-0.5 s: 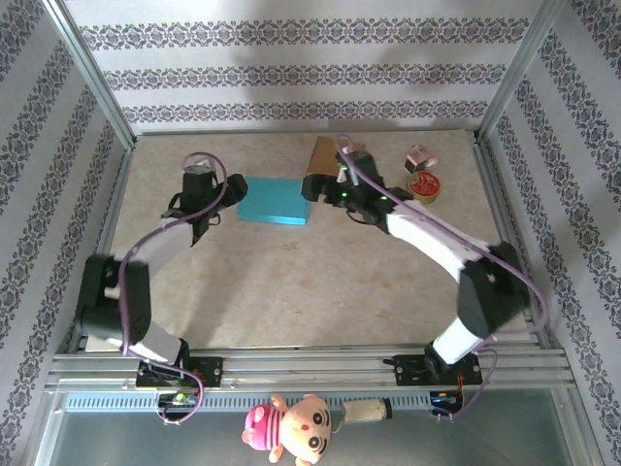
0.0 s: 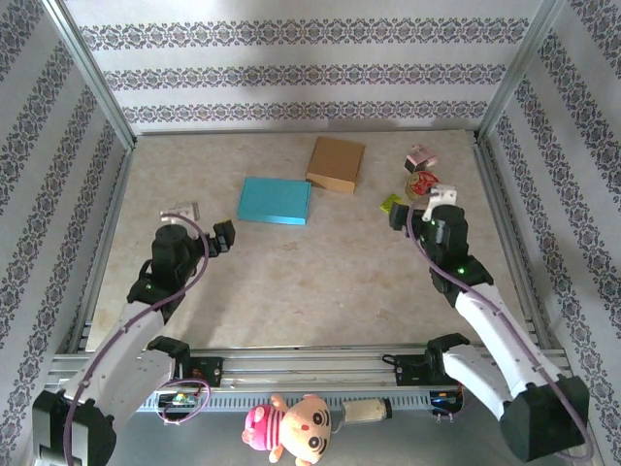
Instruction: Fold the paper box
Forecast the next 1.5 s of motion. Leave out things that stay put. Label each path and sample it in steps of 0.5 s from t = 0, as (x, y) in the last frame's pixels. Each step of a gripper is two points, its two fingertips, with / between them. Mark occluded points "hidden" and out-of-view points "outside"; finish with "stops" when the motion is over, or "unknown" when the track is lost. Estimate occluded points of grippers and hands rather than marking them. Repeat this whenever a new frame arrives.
robot's left gripper: (192, 224)/(227, 221) (166, 242)/(204, 240) (177, 231)/(209, 229) (185, 218)/(217, 219)
robot's right gripper: (400, 203)/(436, 206) (400, 228)/(433, 228) (402, 212)/(434, 213) (402, 211)/(435, 212)

